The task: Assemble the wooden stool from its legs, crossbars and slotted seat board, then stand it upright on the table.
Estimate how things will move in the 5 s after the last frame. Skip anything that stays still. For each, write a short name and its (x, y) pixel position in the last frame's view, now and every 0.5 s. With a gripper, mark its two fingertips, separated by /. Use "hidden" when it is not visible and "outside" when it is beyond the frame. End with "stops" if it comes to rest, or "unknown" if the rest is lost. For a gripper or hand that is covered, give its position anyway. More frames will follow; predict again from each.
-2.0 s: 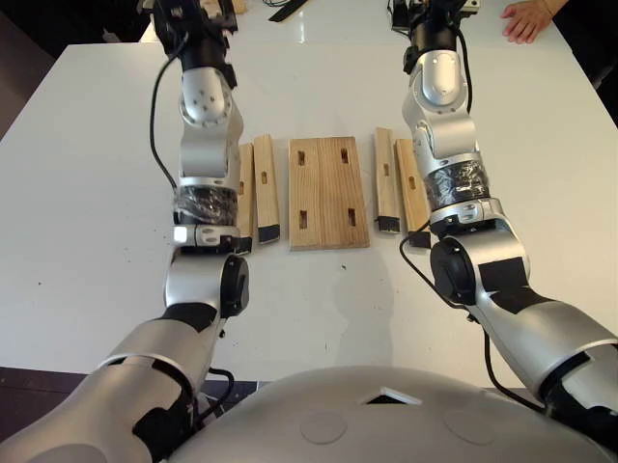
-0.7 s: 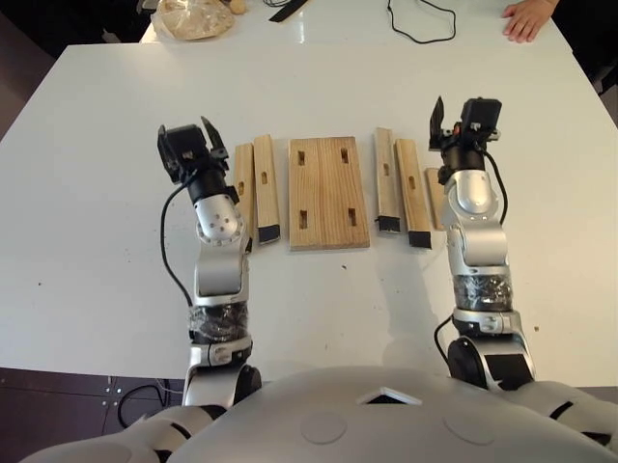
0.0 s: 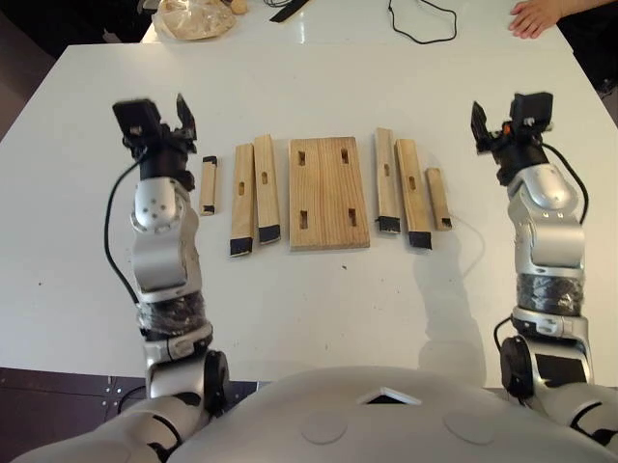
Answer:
short wooden crossbar with taped ends: (209, 185) (209, 185) (209, 185) (209, 185) (207, 185) (175, 50) (304, 2) (365, 49) (374, 78) (373, 73) (386, 96)
left gripper: (132, 102)/(180, 94) (96, 127)/(133, 112) (169, 197)/(204, 192) (183, 197)/(216, 194) (194, 201)/(211, 199) (164, 89)/(184, 83) (288, 6)/(305, 12) (329, 94)/(343, 102) (333, 127)/(345, 140) (322, 161)/(335, 179) (312, 148)/(331, 163)
right gripper: (475, 101)/(517, 95) (447, 194)/(482, 186) (459, 166)/(496, 162) (460, 143)/(500, 141) (470, 96)/(506, 104) (444, 46)/(475, 55) (439, 0)/(417, 0) (424, 2)/(399, 1) (399, 13)/(388, 7) (391, 21)/(391, 10) (396, 60)/(399, 46)

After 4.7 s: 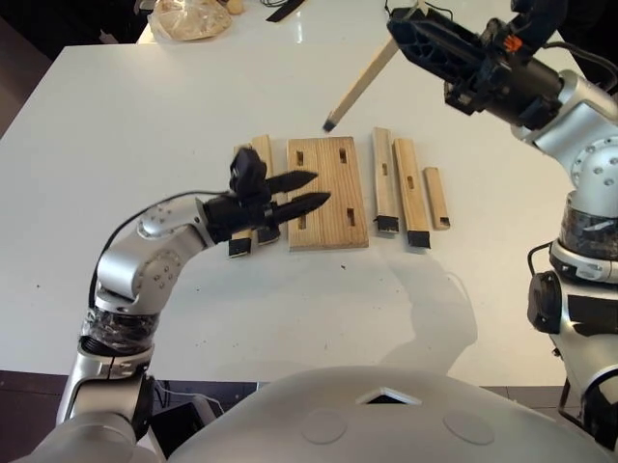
short wooden crossbar with taped ends: (372, 71) (395, 113) (419, 154) (422, 164) (421, 166) (421, 165) (427, 164) (428, 164) (423, 163) stops
left gripper: (318, 175)/(331, 195) (309, 130)/(330, 142) (300, 86)/(329, 89) (302, 80)/(334, 81) (305, 82)/(339, 84) (307, 80)/(341, 82) (305, 81)/(339, 82) (298, 81)/(332, 83) (290, 83)/(325, 84) stops
right gripper: (388, 24)/(392, 11) (401, 84)/(404, 69) (415, 143)/(416, 127) (417, 156)/(418, 140) (417, 157)/(418, 142) (418, 156)/(419, 140) (417, 170)/(421, 150) (426, 178)/(433, 152) (410, 118)/(426, 95) (379, 93)/(401, 75) (402, 45)/(428, 36)

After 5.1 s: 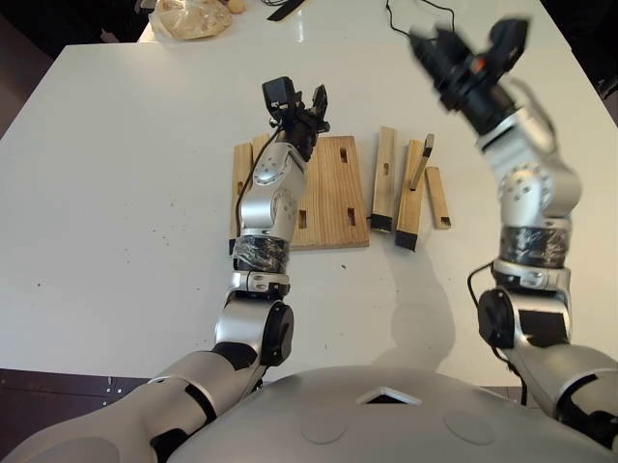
short wooden crossbar with taped ends: (423, 163) (423, 163) (423, 163) (423, 163) (420, 155) (420, 155) (421, 155) (417, 155) (418, 151) (424, 121) (430, 85)
wooden leg with taped end: (411, 195) (411, 195) (411, 195) (411, 195) (412, 186) (412, 186) (410, 185) (407, 185) (408, 181) (385, 152) (356, 119)
left gripper: (288, 83)/(323, 84) (286, 83)/(321, 84) (274, 78)/(311, 77) (255, 78)/(292, 75) (253, 77)/(290, 73) (265, 80)/(300, 78) (267, 81)/(302, 77) (267, 81)/(302, 77) (265, 78)/(301, 73) (287, 66)/(317, 62) (315, 52)/(338, 48)
right gripper: (409, 33)/(436, 27) (371, 104)/(396, 86) (368, 147)/(389, 120) (391, 223)/(408, 202) (407, 194)/(429, 177) (408, 201)/(432, 189) (406, 205)/(429, 190) (403, 207)/(426, 193) (406, 200)/(429, 188) (400, 190)/(419, 174) (391, 179)/(405, 158)

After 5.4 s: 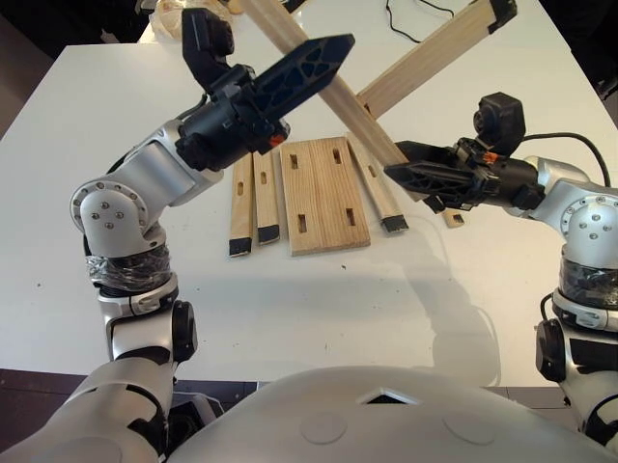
short wooden crossbar with taped ends: (435, 56) (423, 67) (412, 75) (350, 80) (314, 125) (320, 165) (322, 166) (322, 162) (322, 166) (325, 173) (333, 183)
wooden leg with taped end: (333, 92) (328, 102) (322, 110) (280, 109) (256, 142) (263, 174) (265, 173) (264, 170) (263, 175) (265, 179) (279, 187)
left gripper: (337, 41)/(354, 38) (338, 56)/(355, 53) (337, 68)/(355, 65) (291, 63)/(309, 72) (272, 101)/(285, 122) (283, 140)/(293, 166) (287, 139)/(296, 165) (286, 136)/(295, 162) (285, 142)/(293, 169) (290, 147)/(296, 176) (306, 161)/(311, 191)
right gripper: (383, 171)/(394, 145) (376, 178)/(387, 153) (369, 183)/(380, 158) (368, 177)/(377, 152) (373, 166)/(386, 148) (380, 153)/(397, 139) (382, 146)/(400, 134) (385, 141)/(402, 130) (388, 134)/(407, 123) (394, 130)/(413, 122) (389, 162)/(411, 153)

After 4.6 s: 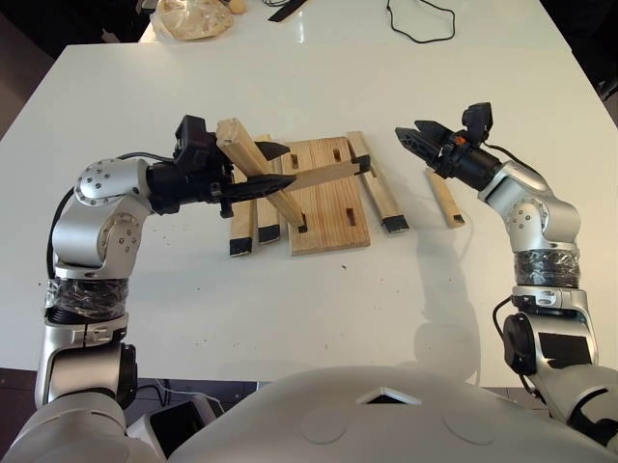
short wooden crossbar with taped ends: (325, 175) (335, 185) (335, 199) (335, 210) stops
wooden leg with taped end: (242, 199) (242, 199) (240, 199) (238, 200) (238, 200) (238, 200) (235, 204) (196, 99) (218, 62) (280, 70) (343, 77)
wooden leg with taped end: (266, 180) (283, 188) (279, 207) (276, 223) stops
left gripper: (291, 149)/(296, 177) (310, 164)/(315, 194) (290, 198)/(300, 227) (256, 214)/(274, 238) (223, 190)/(249, 202) (225, 195)/(252, 197) (226, 218)/(247, 220) (189, 130)/(213, 123) (203, 98)/(225, 98) (250, 103)/(269, 122) (298, 108)/(313, 146)
right gripper: (395, 129)/(414, 122) (387, 170)/(410, 161) (405, 157)/(432, 152) (420, 143)/(450, 140) (396, 142)/(421, 128) (363, 154)/(382, 128) (367, 160)/(388, 136) (394, 71)/(423, 58) (393, 38)/(416, 23) (374, 41)/(381, 16) (355, 44)/(347, 9)

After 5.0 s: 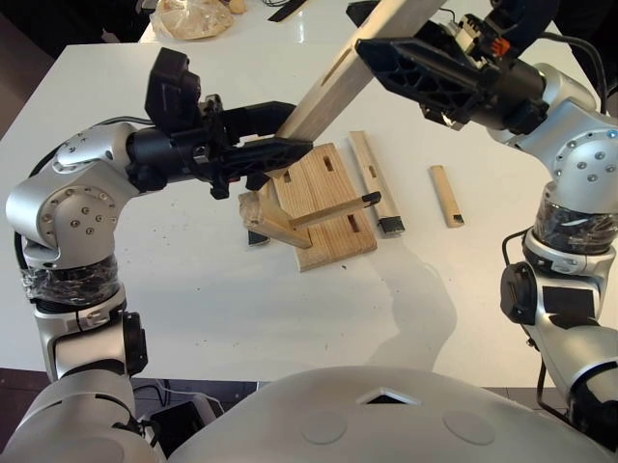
slotted wooden seat board: (321, 205) (321, 205) (321, 205) (321, 205) (313, 209) (308, 212) (308, 212) (308, 212) (307, 210) (301, 197) (304, 190)
short wooden crossbar with taped ends: (335, 210) (335, 210) (335, 210) (335, 210) (314, 220) (300, 226) (300, 226) (300, 226) (298, 222) (288, 203) (288, 191)
wooden leg with taped end: (343, 77) (353, 86) (393, 56) (401, 118) (395, 181) (393, 188) (389, 188) (385, 188) (379, 188) (365, 182) (357, 178)
wooden leg with taped end: (276, 223) (276, 223) (276, 223) (276, 223) (251, 223) (235, 224) (235, 224) (235, 224) (233, 219) (225, 197) (231, 188)
left gripper: (298, 108)/(313, 146) (304, 117)/(318, 156) (259, 118)/(276, 147) (185, 146)/(204, 144) (140, 168)/(156, 148) (138, 166)/(153, 145) (145, 163)/(160, 143) (152, 164)/(167, 144) (159, 162)/(175, 142) (168, 145)/(185, 127) (223, 89)/(254, 98)
right gripper: (355, 44)/(347, 9) (345, 61)/(340, 34) (365, 51)/(374, 22) (372, 123)/(383, 95) (370, 189)/(376, 164) (367, 200)/(369, 173) (363, 200)/(363, 173) (360, 202)/(359, 175) (354, 202)/(353, 175) (340, 198)/(340, 170) (332, 196)/(333, 168)

